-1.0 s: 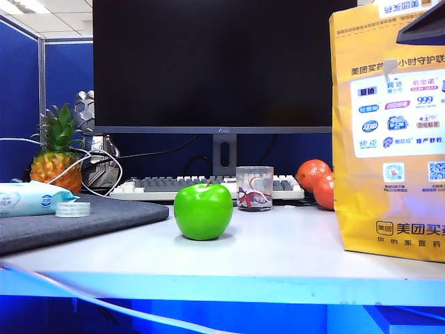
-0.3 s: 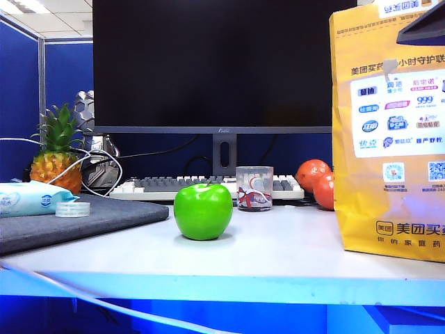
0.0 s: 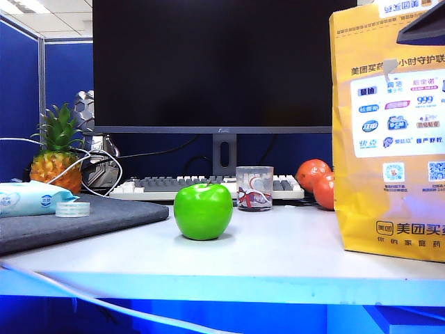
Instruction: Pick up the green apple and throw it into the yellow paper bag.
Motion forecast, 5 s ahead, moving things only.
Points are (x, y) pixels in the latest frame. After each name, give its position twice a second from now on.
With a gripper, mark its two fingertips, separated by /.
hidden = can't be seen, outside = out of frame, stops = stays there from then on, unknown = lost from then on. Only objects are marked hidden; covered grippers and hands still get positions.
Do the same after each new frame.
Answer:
green apple: (203, 212) (203, 212) (203, 212) (203, 212) (203, 212) (203, 212) (208, 212) (219, 187) (231, 149) hidden hidden
robot's left gripper: outside outside (46, 5)/outside (129, 118)/(156, 101) (179, 167)/(205, 168) (184, 188)/(210, 193) (195, 191)/(221, 196) (201, 200)/(223, 203) (213, 88)/(231, 84) outside outside
robot's right gripper: (402, 40)/(444, 86) outside/(434, 51) outside/(434, 24) (319, 33)/(363, 66) (303, 41)/(344, 77) (290, 100)/(333, 120) (294, 143)/(337, 149) (290, 135)/(332, 141) (280, 14)/(322, 32) outside outside

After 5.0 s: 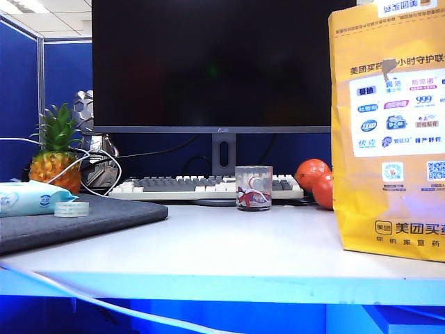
robot's right gripper: outside outside outside outside outside outside outside outside outside/(357, 54) (392, 18)/(394, 79) (411, 124)/(408, 155)

